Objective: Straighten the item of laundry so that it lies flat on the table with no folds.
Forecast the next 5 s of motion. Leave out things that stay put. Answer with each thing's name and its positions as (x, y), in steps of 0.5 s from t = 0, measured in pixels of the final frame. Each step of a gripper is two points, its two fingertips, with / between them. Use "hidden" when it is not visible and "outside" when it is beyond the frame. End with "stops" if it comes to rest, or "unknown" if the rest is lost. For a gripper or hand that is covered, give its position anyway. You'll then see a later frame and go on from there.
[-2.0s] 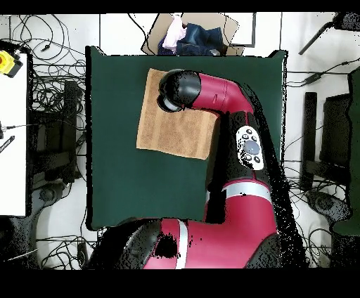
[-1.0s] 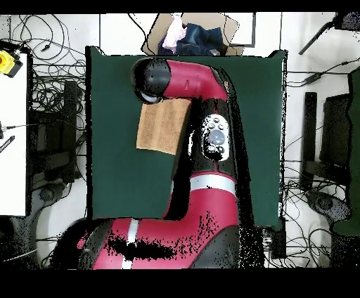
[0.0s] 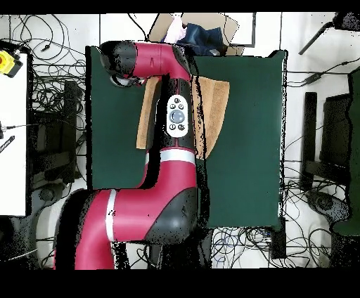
gripper: (132, 75)/(141, 80) (150, 68)/(159, 74) (141, 59)/(151, 65) (118, 50)/(129, 56) (116, 41)/(128, 48) (137, 47)/(149, 55) (174, 53)/(184, 61) (204, 64)/(213, 71) (202, 73)/(212, 79) (186, 83)/(196, 90) (171, 91)/(181, 97)

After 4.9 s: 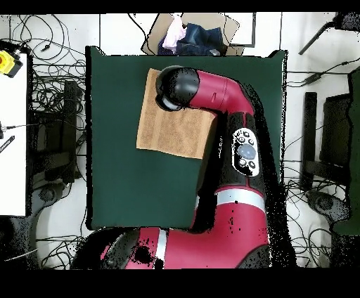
gripper: (174, 89)/(183, 95) (168, 98)/(177, 104) (156, 108)/(165, 114) (142, 115)/(150, 121) (136, 126)/(144, 132) (139, 133)/(147, 139) (139, 137)/(147, 143) (139, 140)/(146, 146) stops

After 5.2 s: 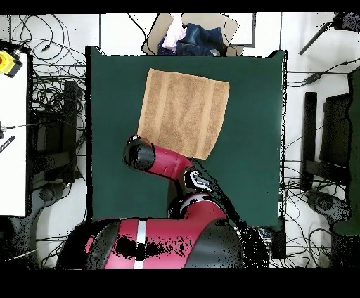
gripper: (137, 142)/(145, 147) (137, 142)/(145, 147) (137, 142)/(145, 147) (137, 142)/(145, 147) (137, 142)/(145, 147) (141, 144)/(145, 147) stops

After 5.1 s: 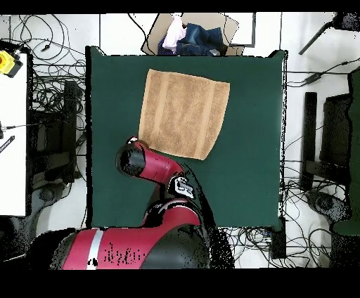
tan towel: (182, 114) (182, 114) (181, 114) (179, 114) (176, 114) (176, 114) (176, 114) (175, 114) (171, 113) (165, 112) (162, 111)
gripper: (142, 145)/(142, 145) (142, 145)/(142, 145) (141, 144)/(141, 144) (135, 141)/(135, 141) (129, 138)/(129, 138) (129, 137)/(129, 137) (129, 137)/(129, 137) (129, 137)/(129, 137) (122, 131)/(122, 131) (114, 121)/(114, 121) (110, 114)/(112, 117)

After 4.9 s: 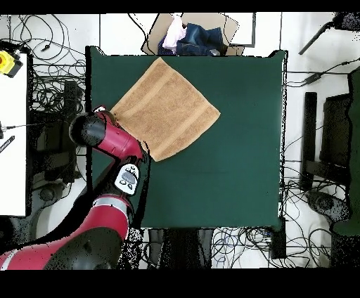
gripper: (110, 114)/(112, 117) (111, 110)/(117, 117) (113, 104)/(120, 112) (119, 92)/(125, 102) (145, 69)/(153, 79) (186, 35)/(194, 43) (200, 35)/(208, 44) (177, 52)/(185, 60) (178, 52)/(186, 62) (208, 85)/(215, 95) (213, 111)/(219, 122)

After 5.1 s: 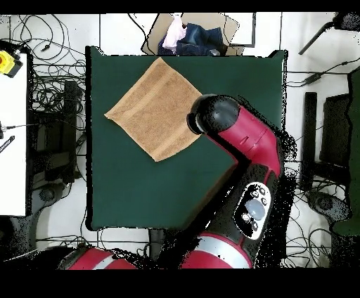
gripper: (213, 111)/(219, 122) (202, 117)/(208, 127) (187, 119)/(193, 129) (177, 121)/(183, 129) (174, 122)/(180, 131) (171, 127)/(177, 136) (160, 133)/(166, 141) (150, 139)/(156, 147) (148, 148)/(154, 156) (152, 155)/(157, 163) (149, 160)/(154, 168)

